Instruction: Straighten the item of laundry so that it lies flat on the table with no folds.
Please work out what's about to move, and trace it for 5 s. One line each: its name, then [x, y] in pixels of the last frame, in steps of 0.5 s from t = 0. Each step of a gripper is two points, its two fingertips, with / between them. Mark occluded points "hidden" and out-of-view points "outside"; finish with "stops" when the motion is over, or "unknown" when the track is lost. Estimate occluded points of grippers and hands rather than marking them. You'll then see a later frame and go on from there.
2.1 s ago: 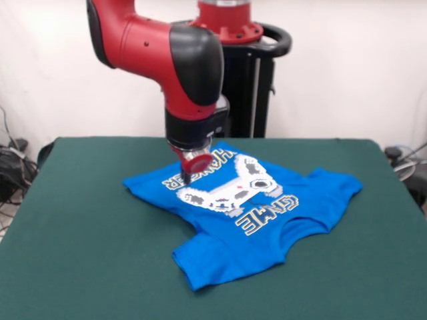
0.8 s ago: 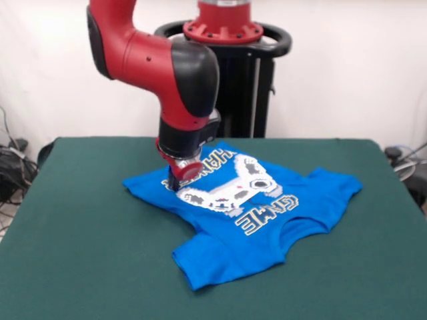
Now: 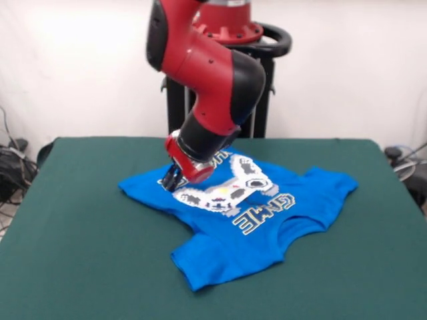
blue printed T-shirt: [237, 208] [196, 212] [139, 217] [122, 218] [121, 218] [125, 217] stops
gripper: [167, 187]/[167, 187] [124, 194]/[124, 194] [66, 207]/[66, 207] [49, 208]/[49, 208] [68, 199]/[68, 199] [104, 191]/[104, 191] [124, 197]/[124, 197] [137, 203]/[137, 203] [138, 204]/[138, 204] [138, 202]/[138, 202] [140, 187]/[140, 187]

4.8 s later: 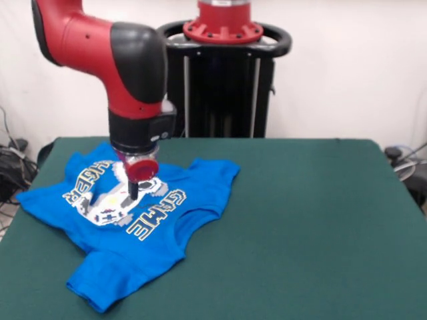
gripper: [137, 198]/[137, 198] [144, 187]/[144, 187] [172, 213]/[172, 213] [176, 226]/[176, 226] [176, 227]/[176, 227] [177, 227]/[177, 227] [180, 228]/[180, 228] [181, 229]/[181, 229] [182, 230]/[182, 230] stops

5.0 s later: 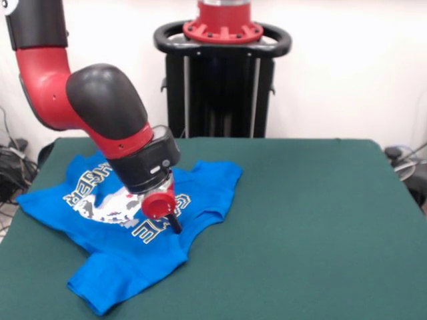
blue printed T-shirt: [128, 219] [153, 235] [223, 271] [253, 281] [268, 282] [262, 277] [246, 279] [236, 280] [241, 281] [246, 276] [246, 272]
gripper: [184, 231]/[184, 231] [209, 248]/[209, 248] [289, 301]/[289, 301] [336, 318]/[336, 318] [358, 309]/[358, 309] [306, 249]/[306, 249] [239, 232]/[239, 232] [205, 248]/[205, 248] [240, 284]/[240, 284] [265, 272]/[265, 272] [205, 240]/[205, 240]

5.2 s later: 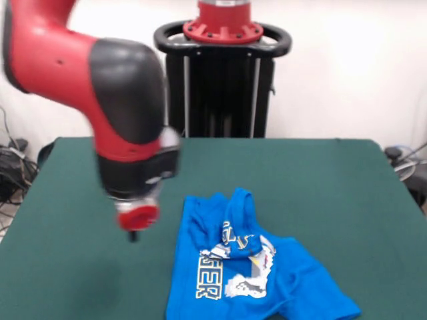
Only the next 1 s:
gripper: [116, 236]/[116, 236] [68, 215]/[68, 215] [35, 167]/[35, 167]

